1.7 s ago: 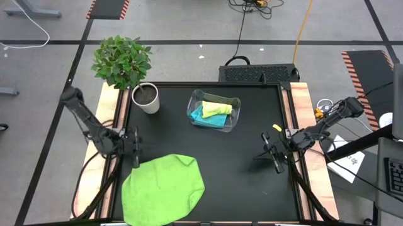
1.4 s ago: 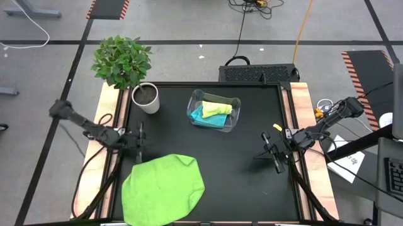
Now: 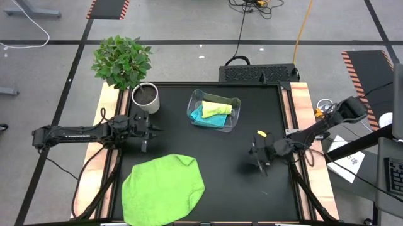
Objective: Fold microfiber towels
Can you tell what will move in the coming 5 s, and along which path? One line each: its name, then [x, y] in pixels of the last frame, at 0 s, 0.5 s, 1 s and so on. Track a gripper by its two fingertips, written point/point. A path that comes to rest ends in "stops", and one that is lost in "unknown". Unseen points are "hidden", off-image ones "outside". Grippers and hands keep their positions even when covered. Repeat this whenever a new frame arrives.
green microfiber towel: [162, 190] [162, 190] [162, 190] [162, 190] [162, 190] [162, 190] [162, 190] [161, 185] [163, 181] [173, 177] [186, 176]
right gripper: [242, 159]/[244, 161] [229, 159]/[230, 161] [216, 159]/[218, 161] [203, 157]/[208, 162] [195, 158]/[200, 163] [192, 159]/[197, 165] [190, 159]/[193, 166] [189, 153]/[191, 157] [192, 149]/[192, 151] [208, 156]/[208, 158] [224, 166]/[224, 168]

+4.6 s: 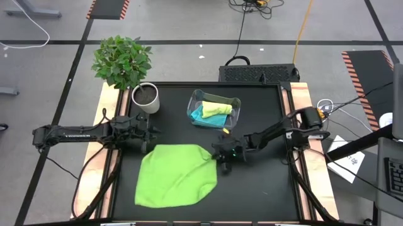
green microfiber towel: [175, 176] [187, 176] stops
left gripper: [161, 131]/[158, 137] [163, 132]/[158, 137] [163, 132]/[158, 137] [163, 133]/[158, 138] [162, 135]/[158, 140] [161, 137]/[159, 143] [162, 147]/[159, 153] [163, 151]/[161, 156] [166, 151]/[164, 154] [172, 150]/[170, 153] [172, 151]/[171, 156]
right gripper: [211, 157]/[212, 159] [223, 164]/[224, 167] [221, 158]/[222, 167] [222, 159]/[223, 167] [223, 161]/[224, 167] [225, 164]/[225, 166] stops

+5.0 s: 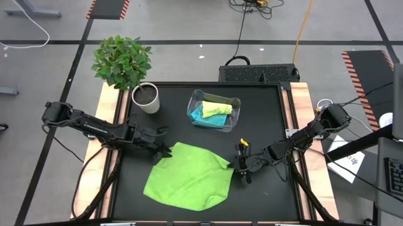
green microfiber towel: [188, 176] [188, 177] [190, 178] [190, 177] [191, 176] [192, 175] [192, 174] [194, 174] [194, 176] [194, 183] [194, 186]
left gripper: [172, 151]/[171, 156] [165, 149]/[165, 155] [163, 150]/[164, 155] [165, 149]/[168, 156] [170, 145]/[173, 152] [174, 142]/[176, 148] [178, 144]/[178, 146] [173, 144]/[173, 146] [169, 148]/[169, 150] [167, 155]/[166, 157] [163, 161]/[162, 163]
right gripper: [227, 165]/[227, 167] [229, 168]/[229, 170] [230, 169]/[230, 171] [230, 169]/[230, 171] [229, 169]/[229, 171] [229, 168]/[229, 170] [229, 166]/[229, 168] [239, 173]/[239, 175] [240, 182]/[240, 184] [238, 191]/[239, 193] [238, 198]/[239, 200]

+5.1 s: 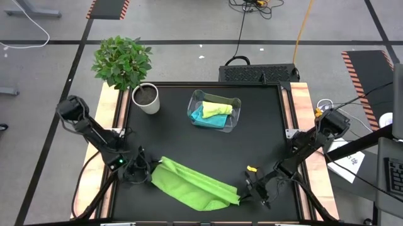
green microfiber towel: [194, 186] [193, 188] [190, 189] [189, 189] [188, 189] [187, 189] [187, 189] [186, 189] [188, 187] [189, 182] [188, 172]
left gripper: [162, 162]/[161, 164] [160, 166]/[159, 168] [156, 168]/[157, 173] [154, 171]/[155, 178] [154, 176]/[153, 184] [154, 176]/[154, 184] [158, 169]/[158, 177] [162, 163]/[163, 169] [166, 157]/[167, 164] [169, 151]/[171, 157] [171, 139]/[174, 145]
right gripper: [238, 199]/[239, 201] [236, 208]/[237, 210] [235, 207]/[238, 213] [234, 204]/[239, 213] [233, 202]/[239, 211] [230, 199]/[237, 208] [226, 196]/[233, 204] [221, 192]/[229, 199] [220, 191]/[228, 198] [219, 190]/[227, 197] [218, 182]/[223, 189]

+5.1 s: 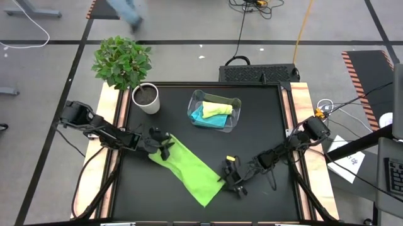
green microfiber towel: [188, 169] [189, 168] [188, 168] [192, 164] [189, 165] [188, 165] [187, 164] [184, 165] [180, 168] stops
left gripper: [172, 137]/[174, 143] [179, 151]/[179, 159] [190, 170]/[191, 178] [196, 165]/[197, 172] [192, 173]/[192, 181] [200, 187]/[199, 196] [202, 194]/[202, 204] [195, 193]/[196, 202] [187, 190]/[188, 199] [185, 188]/[186, 197] [184, 186]/[185, 195]
right gripper: [217, 181]/[222, 188] [217, 174]/[222, 182] [217, 178]/[222, 184] [223, 189]/[228, 195] [223, 185]/[228, 192] [222, 177]/[226, 183] [222, 180]/[226, 185] [222, 185]/[227, 190] [222, 190]/[227, 196] [211, 191]/[216, 197] [209, 193]/[214, 198]

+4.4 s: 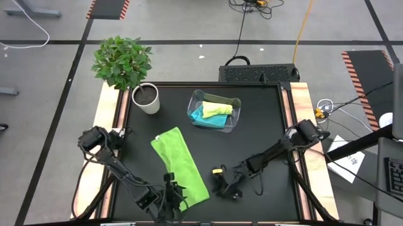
green microfiber towel: [180, 168] [180, 168] [180, 168] [180, 168] [179, 168] [179, 166] [178, 162] [178, 158] [179, 155] [182, 158] [185, 162]
left gripper: [186, 188]/[186, 197] [184, 187]/[185, 196] [184, 185]/[185, 194] [189, 183]/[190, 191] [190, 184]/[190, 191] [188, 186]/[187, 194] [184, 189]/[184, 191] [185, 183]/[184, 185] [186, 176]/[186, 178] [181, 165]/[181, 167] [179, 164]/[180, 168]
right gripper: [212, 191]/[217, 196] [209, 193]/[214, 198] [207, 194]/[212, 199] [205, 194]/[209, 199] [204, 194]/[207, 196] [202, 185]/[203, 187] [199, 176]/[200, 177] [197, 167]/[198, 169] [193, 157]/[193, 159] [185, 151]/[186, 152] [185, 148]/[185, 150]

